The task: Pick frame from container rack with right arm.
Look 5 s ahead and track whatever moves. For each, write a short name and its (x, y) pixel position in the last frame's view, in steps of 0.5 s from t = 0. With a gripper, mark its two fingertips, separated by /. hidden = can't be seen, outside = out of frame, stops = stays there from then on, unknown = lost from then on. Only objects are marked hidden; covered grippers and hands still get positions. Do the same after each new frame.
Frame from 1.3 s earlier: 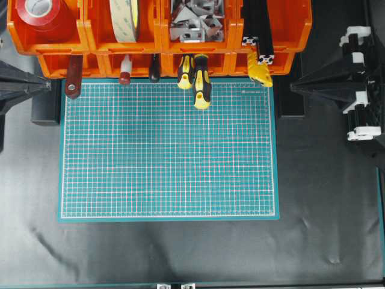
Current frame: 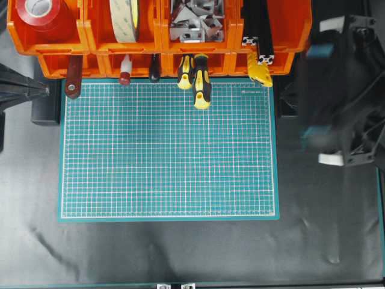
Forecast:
black aluminum extrusion frame: (263, 28) (263, 28) (263, 28) (263, 28) (262, 26) (267, 26) (271, 25) (265, 49) (245, 103) (206, 181) (187, 167)
robot's left gripper: (36, 76)/(36, 81) (35, 79)/(34, 84) (34, 87)/(34, 92) (34, 88)/(33, 93) (34, 88)/(33, 93) (34, 89)/(33, 94) (33, 88)/(32, 93) (32, 87)/(31, 92) (22, 85)/(21, 91) (14, 83)/(13, 88) (13, 83)/(11, 88)
robot's right gripper: (285, 98)/(285, 88) (274, 93)/(274, 81) (264, 102)/(273, 62) (259, 99)/(266, 67) (262, 72)/(269, 38) (259, 65)/(266, 30) (266, 53)/(268, 39) (279, 59)/(285, 45) (259, 161)/(264, 154) (226, 222)/(223, 217) (200, 180)/(194, 174)

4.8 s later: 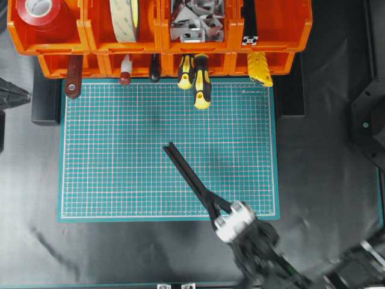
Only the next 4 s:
black aluminum extrusion frame: (191, 177) (180, 153) (179, 156) (179, 159) (177, 162) stops
robot's left gripper: (13, 83)/(12, 88) (10, 82)/(9, 87) (11, 83)/(9, 88) (11, 83)/(9, 88) (10, 84)/(9, 89) (4, 82)/(3, 87) (1, 75)/(0, 80) (6, 78)/(5, 83) outside
robot's right gripper: (209, 202)/(204, 196) (192, 168)/(184, 160) (192, 178)/(185, 170) (200, 196)/(182, 169) (195, 197)/(195, 157) (216, 187)/(222, 144) (241, 172)/(250, 125) (266, 145)/(274, 99) (275, 151)/(278, 106)

